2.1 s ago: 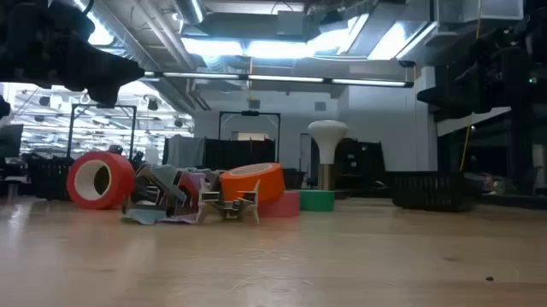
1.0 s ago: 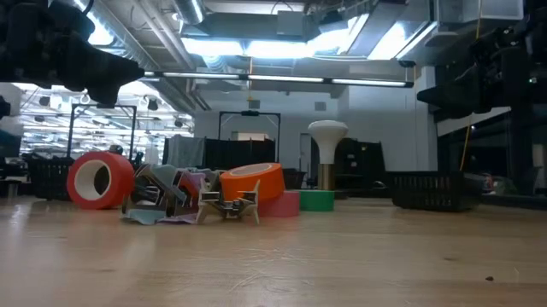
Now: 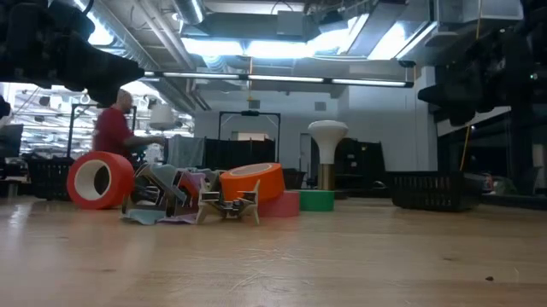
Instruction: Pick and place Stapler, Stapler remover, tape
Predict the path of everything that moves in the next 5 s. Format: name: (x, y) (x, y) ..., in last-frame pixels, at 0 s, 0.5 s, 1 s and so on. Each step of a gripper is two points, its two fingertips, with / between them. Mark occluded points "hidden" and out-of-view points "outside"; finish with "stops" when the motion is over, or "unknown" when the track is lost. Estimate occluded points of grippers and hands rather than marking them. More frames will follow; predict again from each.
robot's right gripper: (419, 84)/(418, 86) (419, 82)/(418, 86) (418, 71)/(417, 75) (418, 57)/(416, 60) (413, 60)/(412, 63) (402, 59)/(401, 63) (395, 67)/(394, 71) (383, 45)/(382, 48) (331, 10)/(330, 14) (309, 58)/(309, 61) (314, 76)/(313, 79)

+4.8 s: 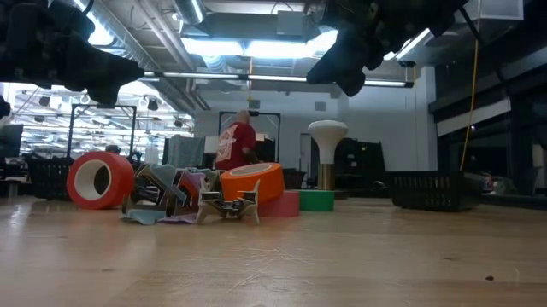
green tape roll: (315, 200) (315, 200) (315, 200) (315, 200) (315, 200) (321, 198) (340, 181) (368, 151) (397, 121) (431, 165) (438, 190)
robot's right gripper: (307, 67)/(307, 70) (328, 100)/(327, 103) (330, 130)/(325, 136) (329, 147)/(319, 146) (316, 190)/(308, 185) (315, 190)/(313, 189) (337, 150)/(335, 150) (349, 76)/(348, 78) (396, 113)/(395, 113) (427, 154)/(426, 154) (425, 172)/(426, 172)

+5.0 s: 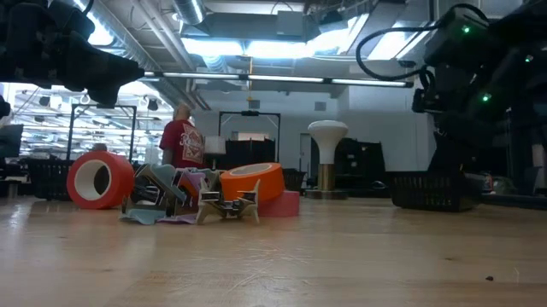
green tape roll: (438, 190) (436, 195) (434, 196) (432, 196) (420, 197) (408, 197) (393, 197) (379, 198) stops
black plastic basket: (434, 191) (434, 191) (432, 191) (429, 191) (418, 190) (405, 190) (389, 190) (374, 189) stops
robot's right gripper: (425, 172)/(426, 172) (417, 169)/(419, 169) (414, 167)/(417, 167) (407, 160)/(409, 161) (399, 176)/(400, 177) (351, 162)/(352, 163) (324, 156)/(325, 156) (296, 107)/(296, 109) (301, 53)/(283, 63) (280, 108)/(261, 113) (271, 164)/(254, 156)

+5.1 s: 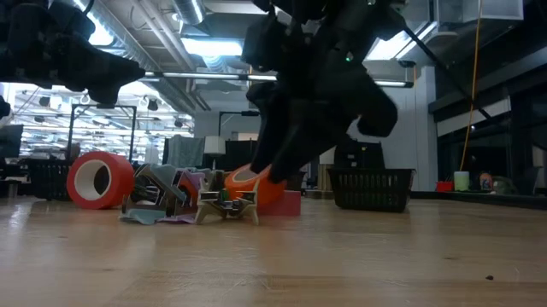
orange tape roll: (256, 185) (257, 184) (266, 177) (277, 137) (296, 113) (316, 92) (329, 59) (343, 26) (355, 34) (387, 84) (391, 131)
robot's right gripper: (269, 164)/(252, 155) (275, 168)/(259, 160) (271, 166)/(267, 164) (283, 123)/(279, 123) (303, 73)/(300, 74) (318, 77)/(315, 79) (325, 25)/(322, 29) outside (350, 12)/(349, 15) (384, 65)/(384, 67) (382, 114)/(383, 115)

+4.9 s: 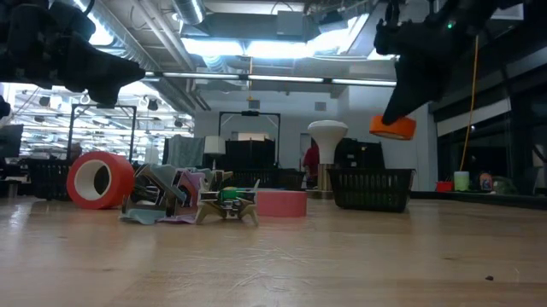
orange tape roll: (392, 128) (384, 144) (375, 160) (369, 174) (368, 179) (369, 179) (370, 169) (372, 167) (374, 176) stops
robot's right gripper: (385, 114)/(385, 115) (367, 109)/(368, 111) (363, 144)/(365, 144) (358, 161)/(360, 161) (356, 167)/(358, 167) (357, 171)/(360, 171) (363, 169)/(364, 169) (366, 157)/(367, 156) (365, 168)/(366, 168) stops

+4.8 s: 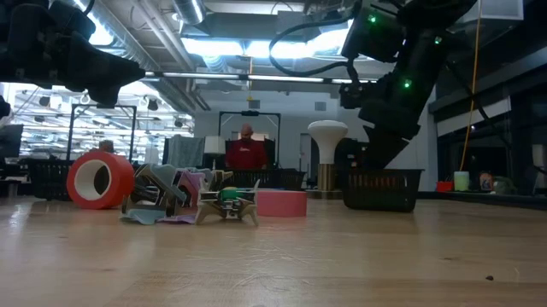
robot's right gripper: (366, 169)/(367, 168) (364, 170)/(368, 168) (351, 143)/(355, 143) (338, 121)/(344, 126) (324, 109)/(332, 118) (324, 110)/(332, 119) (312, 97)/(319, 108) (307, 80)/(312, 94) (328, 60)/(319, 73) (304, 105)/(292, 110) (289, 118)/(281, 120)

